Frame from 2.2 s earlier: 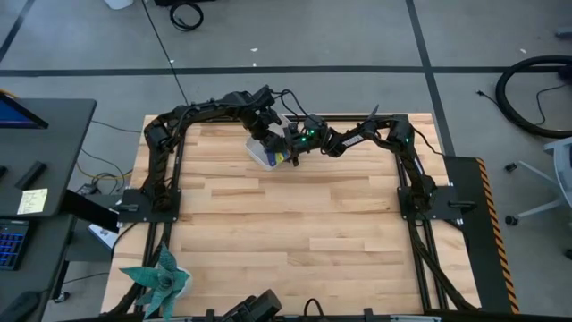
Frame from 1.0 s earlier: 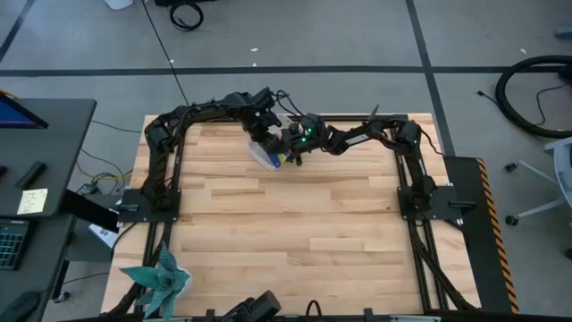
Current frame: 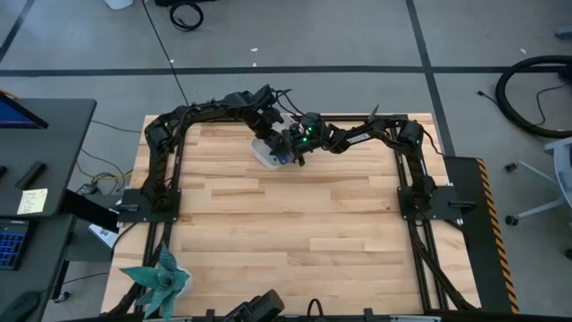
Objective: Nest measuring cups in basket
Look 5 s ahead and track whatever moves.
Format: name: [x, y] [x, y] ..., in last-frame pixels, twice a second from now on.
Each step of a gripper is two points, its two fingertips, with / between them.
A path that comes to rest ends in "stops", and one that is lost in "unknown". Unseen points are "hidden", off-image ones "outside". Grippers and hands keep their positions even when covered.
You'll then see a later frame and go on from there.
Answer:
robot's right gripper: [270, 152]/[274, 158] [270, 152]/[275, 157] [271, 152]/[275, 157] [271, 153]/[276, 157] [276, 154]/[281, 158] [278, 156]/[284, 161] [280, 157]/[286, 161] [281, 153]/[288, 155] [283, 155]/[291, 157] [281, 150]/[288, 152] [281, 149]/[288, 150]

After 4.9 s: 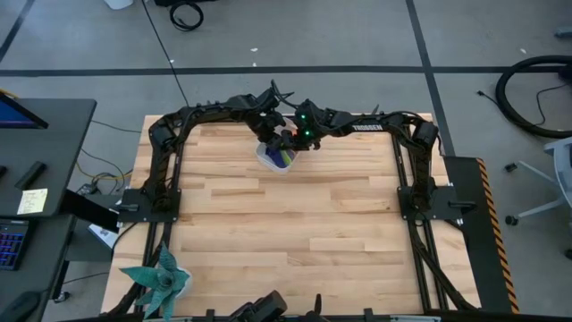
robot's left gripper: [279, 148]/[282, 150] [276, 149]/[278, 151] [268, 152]/[272, 155] [277, 151]/[280, 154] [282, 144]/[284, 148] stops

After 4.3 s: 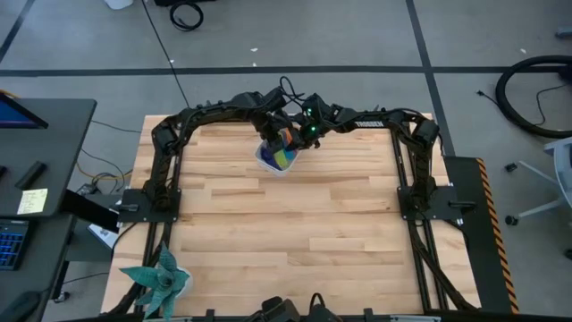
green measuring cup: [280, 155] [279, 152] [279, 150] [279, 148] [278, 148] [277, 157] [271, 172] [269, 177] [271, 180] [275, 183] [279, 186]
yellow measuring cup: [277, 155] [276, 153] [275, 151] [273, 148] [272, 150] [270, 158] [265, 171] [263, 176] [265, 179] [269, 183] [272, 187]
light blue measuring cup: [286, 146] [286, 146] [285, 146] [285, 147] [285, 148] [284, 157] [281, 171] [281, 177] [284, 182] [288, 188] [291, 193]
pink measuring cup: [290, 143] [290, 143] [290, 144] [290, 144] [290, 146] [289, 156] [286, 170] [286, 175] [289, 181] [293, 186] [297, 191]
orange measuring cup: [291, 139] [291, 139] [291, 140] [291, 140] [291, 142] [291, 152] [289, 166] [289, 172] [292, 177] [296, 182] [299, 188]
robot's left gripper: [283, 146]/[285, 149] [284, 147]/[285, 150] [286, 144]/[287, 148] [290, 138]/[291, 142] [288, 141]/[289, 144] [288, 151]/[289, 154] [281, 171]/[282, 174] [281, 177]/[281, 180] [281, 181]/[281, 183] [283, 176]/[283, 177] [288, 192]/[288, 193]
robot's right gripper: [282, 152]/[283, 153] [282, 154]/[283, 154] [282, 155]/[283, 155] [282, 151]/[282, 152] [282, 152]/[283, 152] [281, 163]/[282, 163] [281, 177]/[281, 177] [282, 182]/[282, 182] [281, 187]/[281, 187] [283, 182]/[283, 182] [292, 198]/[292, 197]

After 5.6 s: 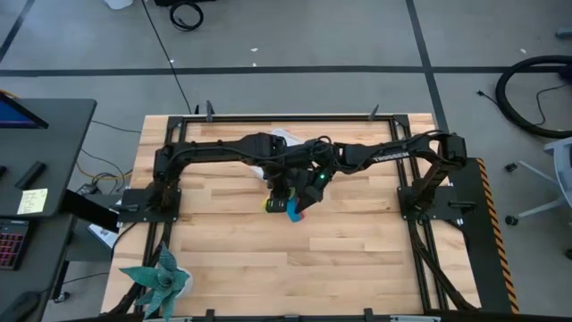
green measuring cup: [281, 197] [290, 203] [296, 205] [299, 205] [301, 202] [302, 195] [303, 193] [303, 195] [301, 195] stops
yellow measuring cup: [273, 198] [283, 204] [290, 206] [294, 206] [295, 204] [296, 197] hidden hidden hidden hidden hidden
light blue measuring cup: [294, 205] [303, 211] [309, 212] [312, 211] [312, 208] [310, 203] [310, 201] [309, 201] [311, 205] [313, 209] [315, 211]
pink measuring cup: [299, 202] [307, 208] [314, 210] [317, 209] [318, 206] [316, 202] [316, 199] [313, 202] [313, 206] [315, 210] [316, 213]
orange measuring cup: [302, 199] [310, 205] [316, 207] [319, 205] [320, 202] [319, 199] [320, 196] [316, 202] [316, 207] [318, 211] [319, 214]
robot's left gripper: [288, 204]/[288, 205] [296, 212]/[296, 213] [303, 215]/[303, 216] [306, 215]/[305, 216] [307, 210]/[307, 212] [305, 198]/[305, 199] [307, 198]/[307, 199] [307, 198]/[307, 199] [309, 200]/[308, 201] [303, 194]/[303, 196] [300, 189]/[300, 192]
robot's right gripper: [293, 211]/[293, 210] [302, 217]/[302, 216] [309, 218]/[309, 218] [312, 216]/[313, 215] [312, 213]/[313, 212] [312, 210]/[312, 209] [319, 204]/[319, 204] [319, 195]/[318, 196] stops

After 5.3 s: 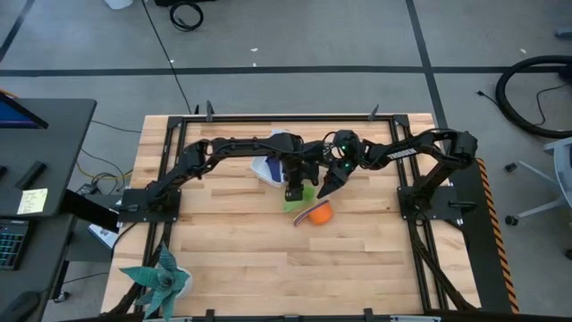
robot's left gripper: [298, 188]/[298, 195] [283, 193]/[285, 199] [282, 172]/[284, 179] [264, 152]/[267, 160] [250, 151]/[254, 159] [233, 160]/[237, 169] [240, 175]/[244, 182] [252, 168]/[257, 174] stops
robot's right gripper: [319, 198]/[317, 199] [318, 195]/[314, 195] [313, 191]/[310, 191] [320, 168]/[315, 165] [336, 143]/[334, 137] [346, 139]/[347, 131] [332, 137]/[333, 129] [304, 140]/[303, 131] [279, 152]/[277, 144] [274, 158]/[275, 152] [272, 157]/[272, 150]

